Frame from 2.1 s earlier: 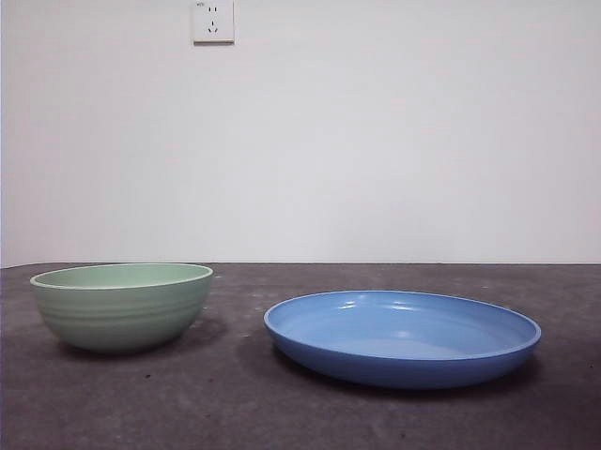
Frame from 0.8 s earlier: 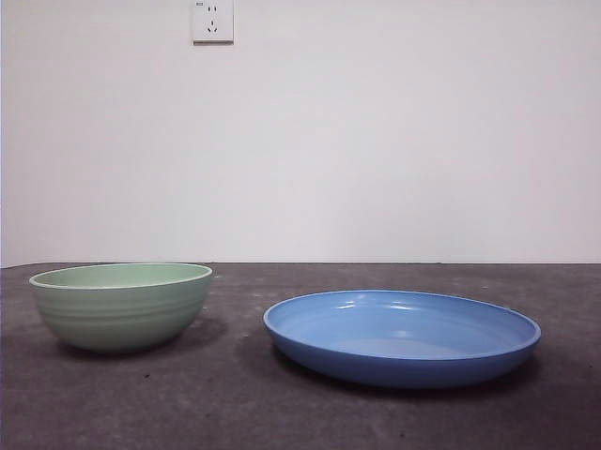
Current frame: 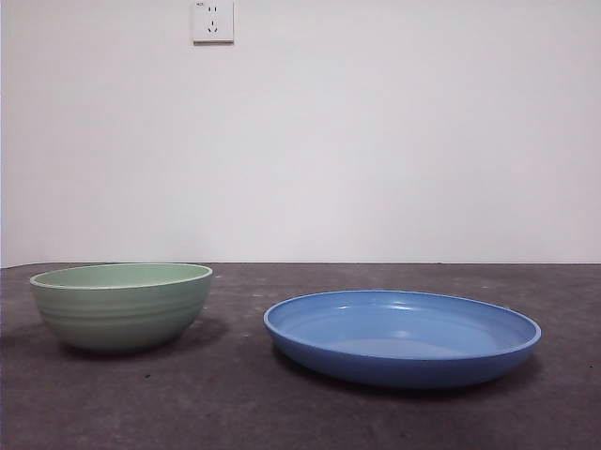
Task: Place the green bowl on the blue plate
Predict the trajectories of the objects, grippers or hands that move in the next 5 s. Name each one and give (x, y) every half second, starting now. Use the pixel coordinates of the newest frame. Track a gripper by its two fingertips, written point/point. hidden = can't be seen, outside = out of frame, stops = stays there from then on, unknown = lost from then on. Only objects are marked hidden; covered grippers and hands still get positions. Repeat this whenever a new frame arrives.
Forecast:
green bowl: (121, 307) (121, 307) (121, 307) (121, 307) (121, 307) (121, 307) (121, 307) (121, 307) (121, 307) (120, 305) (139, 268)
left gripper: outside outside outside outside outside outside (4, 171)/(94, 135) (19, 263)/(109, 238) (26, 300)/(100, 282) (43, 299)/(79, 294) (68, 256)/(83, 257)

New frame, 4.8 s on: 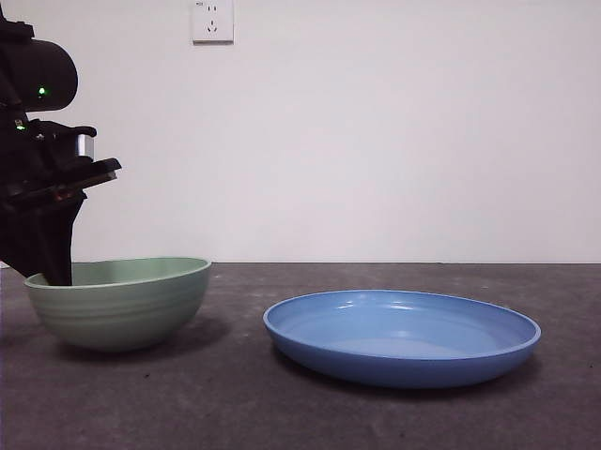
green bowl: (118, 303) (164, 225) (281, 202) (379, 246) (393, 286) (392, 299) (393, 305) stops
left gripper: (47, 292)/(64, 294) (93, 211)/(107, 210) (207, 194)/(219, 191) (300, 238)/(311, 235) (312, 267)/(323, 267) (312, 269)/(333, 271) (290, 209)/(356, 190) outside outside outside outside

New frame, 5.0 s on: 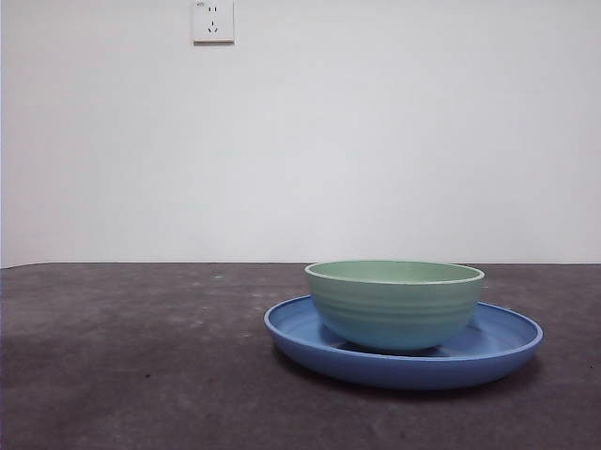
green bowl: (394, 306) (394, 306) (394, 306) (394, 306) (394, 306) (394, 306) (396, 305) (387, 283) (314, 244) (271, 268) (274, 295)
blue plate: (402, 338) (402, 338) (402, 338) (402, 338) (402, 338) (402, 338) (404, 338) (397, 315) (319, 276) (273, 301) (276, 328)
right gripper: outside outside outside (501, 103)/(593, 171) (488, 201)/(564, 246) (491, 295)/(546, 324) (497, 318)/(527, 329) (489, 305)/(503, 303) (416, 262)/(430, 259) (375, 285)/(388, 283) (371, 278)/(401, 288)

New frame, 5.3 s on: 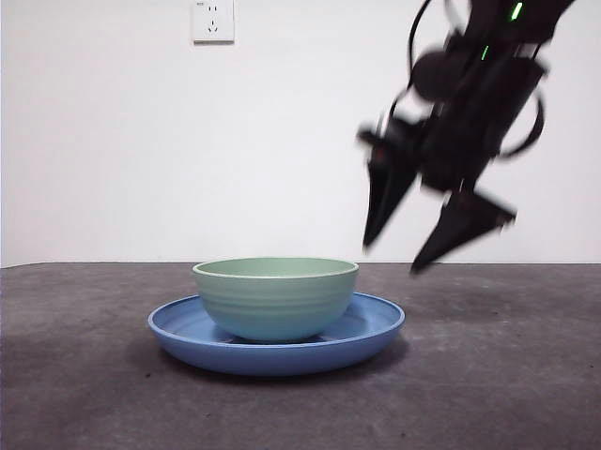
right gripper: (366, 249)/(414, 272) (472, 41)/(559, 86) outside outside outside outside outside outside outside outside outside

